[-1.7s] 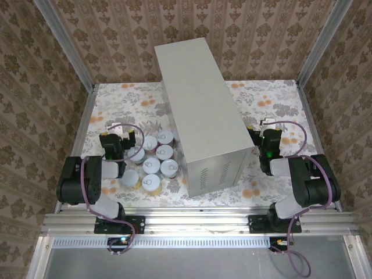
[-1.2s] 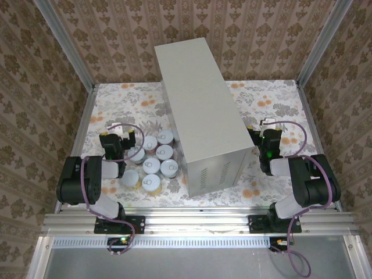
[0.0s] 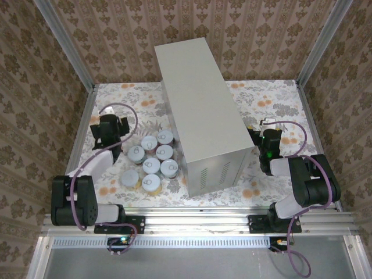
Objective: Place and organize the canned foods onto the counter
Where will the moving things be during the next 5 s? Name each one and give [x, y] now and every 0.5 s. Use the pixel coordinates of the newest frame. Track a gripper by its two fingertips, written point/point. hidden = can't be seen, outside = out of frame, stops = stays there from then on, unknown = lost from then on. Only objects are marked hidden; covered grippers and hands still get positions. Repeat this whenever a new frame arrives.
light blue can: [137, 156] [137, 156] [137, 156] [137, 156] [137, 156] [137, 156] [137, 156] [140, 149] [147, 129] [157, 120] [169, 128]
robot's left gripper: [99, 124]/[120, 120] [101, 142]/[122, 133] [117, 157]/[138, 151] [125, 158]/[146, 155] [126, 156]/[147, 154] [126, 159]/[146, 156] [130, 159]/[145, 156] [123, 155]/[139, 152] [133, 132]/[150, 133] [151, 120]/[163, 127] [163, 127]/[172, 138]
robot's right gripper: [252, 127]/[272, 128] [251, 127]/[271, 128] [258, 101]/[281, 104] [265, 83]/[291, 85] [229, 104]/[254, 92] [215, 125]/[235, 105] [198, 143]/[212, 118] [190, 150]/[203, 124] [189, 153]/[199, 126] [179, 150]/[186, 121] [172, 143]/[180, 113]

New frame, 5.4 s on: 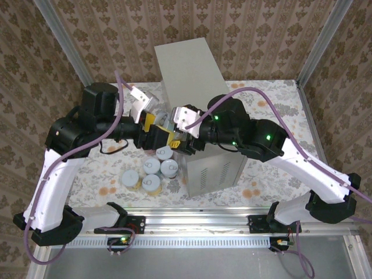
light blue can: [168, 126] [167, 119] [171, 113] [173, 114] [173, 113] [175, 106] [177, 91] [179, 79] stops
robot's left gripper: [164, 125]/[173, 136] [164, 119]/[175, 133] [165, 109]/[177, 126] [163, 98]/[179, 114] [170, 100]/[183, 113] [172, 98]/[182, 108] [168, 73]/[183, 81] [174, 70]/[189, 78] [173, 70]/[190, 80] [163, 69]/[185, 83] [165, 75]/[182, 84]
robot's right gripper: [171, 140]/[177, 117] [170, 135]/[178, 115] [169, 127]/[180, 110] [170, 128]/[181, 113] [171, 127]/[182, 111] [170, 125]/[183, 108] [183, 122]/[203, 101] [214, 125]/[238, 107] [219, 127]/[244, 109] [216, 129]/[240, 111] [216, 129]/[240, 111]

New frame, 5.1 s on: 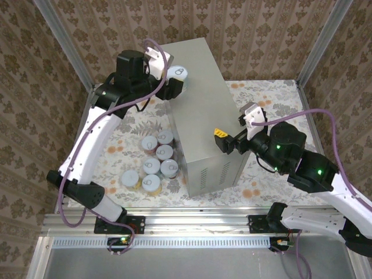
light blue can: [177, 79] [174, 64] [173, 52] stops
yellow can: [131, 180] [131, 180] [131, 180] [131, 180] [131, 180] [131, 180] [131, 180] [131, 180] [131, 179] [131, 175] [132, 170]
robot's left gripper: [165, 74]/[181, 83] [163, 59]/[177, 66] [163, 52]/[178, 57] [159, 52]/[178, 59] [140, 61]/[163, 67] [125, 125]/[148, 124] [116, 172]/[138, 165] [121, 183]/[141, 173] [123, 184]/[141, 174] [124, 181]/[137, 172] [122, 156]/[128, 152]
robot's right gripper: [217, 129]/[241, 111] [216, 130]/[240, 112] [217, 130]/[241, 113] [216, 129]/[240, 112] [213, 117]/[239, 104] [198, 129]/[221, 111] [188, 135]/[207, 112] [180, 152]/[192, 127] [177, 164]/[183, 137] [174, 164]/[180, 137] [172, 163]/[178, 135]

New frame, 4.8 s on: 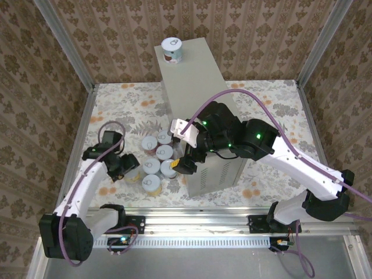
yellow can: [131, 173] [133, 166] [133, 166] [136, 163] [140, 157] [140, 157] [140, 157] [139, 157] [131, 140] [153, 127] [171, 134]
robot's left gripper: [122, 174]/[135, 166] [116, 153]/[130, 147] [119, 168]/[138, 159] [125, 169]/[141, 162] [125, 158]/[133, 154] [128, 158]/[146, 152] [130, 160]/[150, 155] [132, 158]/[146, 156] [122, 145]/[136, 141] [145, 129]/[153, 127] [168, 132]/[165, 137]
robot's right gripper: [172, 163]/[178, 136] [171, 163]/[177, 135] [175, 164]/[182, 136] [177, 164]/[184, 136] [176, 164]/[183, 136] [176, 163]/[183, 136] [178, 164]/[185, 137] [179, 163]/[186, 136] [177, 165]/[184, 137] [177, 171]/[180, 141] [184, 168]/[186, 135]

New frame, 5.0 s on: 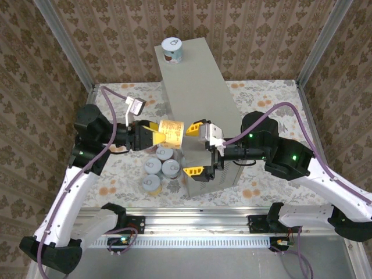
yellow can: [171, 134] [175, 137] [176, 132] [176, 132] [178, 131] [188, 112] [208, 104] [211, 107] [208, 110] [207, 109] [208, 106]
robot's left gripper: [169, 132]/[165, 137] [174, 134]/[168, 142] [175, 131]/[170, 138] [176, 130]/[170, 139] [179, 129]/[172, 137] [174, 124]/[170, 133] [164, 124]/[168, 134] [162, 125]/[167, 136] stops
robot's right gripper: [184, 168]/[186, 135] [185, 160]/[189, 127] [184, 152]/[191, 121] [184, 145]/[192, 115] [185, 142]/[189, 120] [191, 120]/[201, 104] [209, 110]/[225, 98] [207, 116]/[223, 104] [204, 115]/[221, 103] [200, 107]/[218, 95] [194, 103]/[216, 90]

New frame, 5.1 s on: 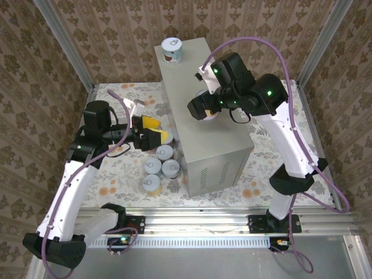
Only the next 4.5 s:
yellow can: [208, 105] [208, 90] [208, 75] [206, 66] [203, 60] [200, 53] [197, 48] [196, 47] stops
robot's left gripper: [160, 124]/[168, 134] [158, 120]/[167, 131] [150, 114]/[167, 125] [146, 115]/[165, 126] [150, 116]/[168, 127] stops
robot's right gripper: [194, 106]/[216, 92] [202, 108]/[221, 97] [204, 83]/[220, 76] [195, 69]/[213, 62] [200, 75]/[216, 69] [199, 63]/[211, 58] [195, 56]/[207, 51] [194, 55]/[206, 50] stops

